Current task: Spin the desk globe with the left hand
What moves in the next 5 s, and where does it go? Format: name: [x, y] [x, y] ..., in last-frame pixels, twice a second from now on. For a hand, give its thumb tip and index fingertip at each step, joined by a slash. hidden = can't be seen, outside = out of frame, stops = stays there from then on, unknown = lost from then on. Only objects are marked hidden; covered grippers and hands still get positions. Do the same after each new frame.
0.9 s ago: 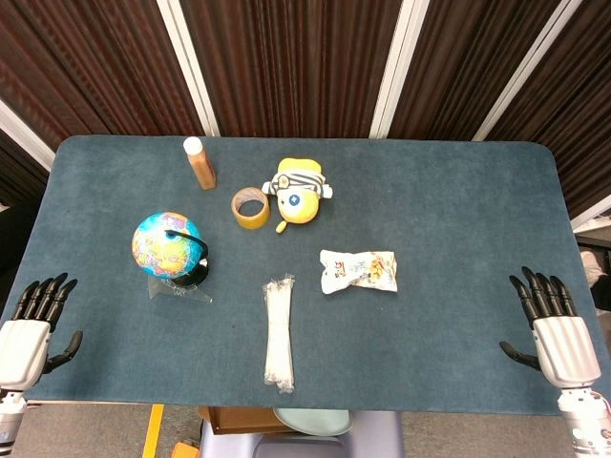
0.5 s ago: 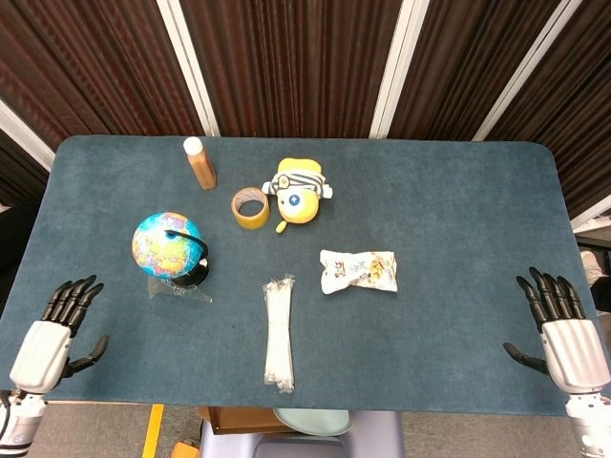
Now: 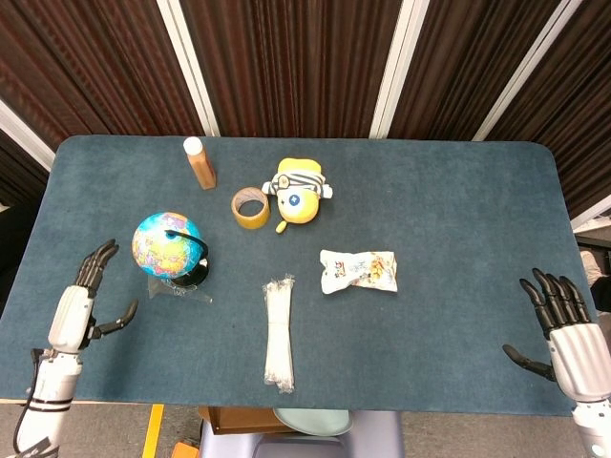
left hand: [136, 302]/[117, 246] [156, 277]/[134, 222] [163, 269]/[143, 216] [160, 263]/[138, 211] [150, 259]/[125, 208] [141, 252]/[117, 204] [133, 243]/[112, 199] [119, 239]/[91, 195] [130, 262]/[104, 210] [158, 273]/[138, 218] [166, 267]/[144, 214]

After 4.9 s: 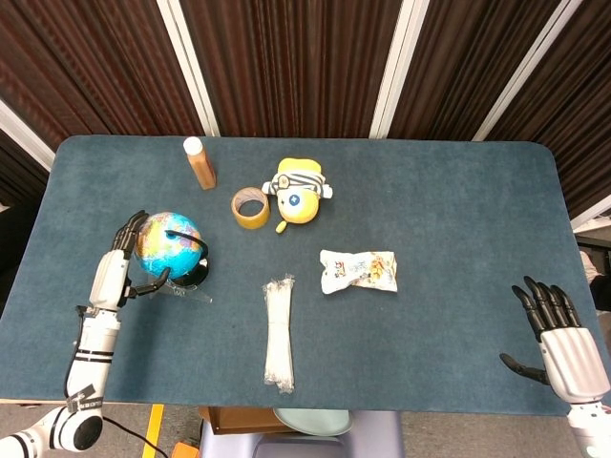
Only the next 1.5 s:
left hand: [168, 268]/[147, 215] [158, 263]/[134, 211] [147, 256]/[121, 206] [136, 244]/[114, 199]

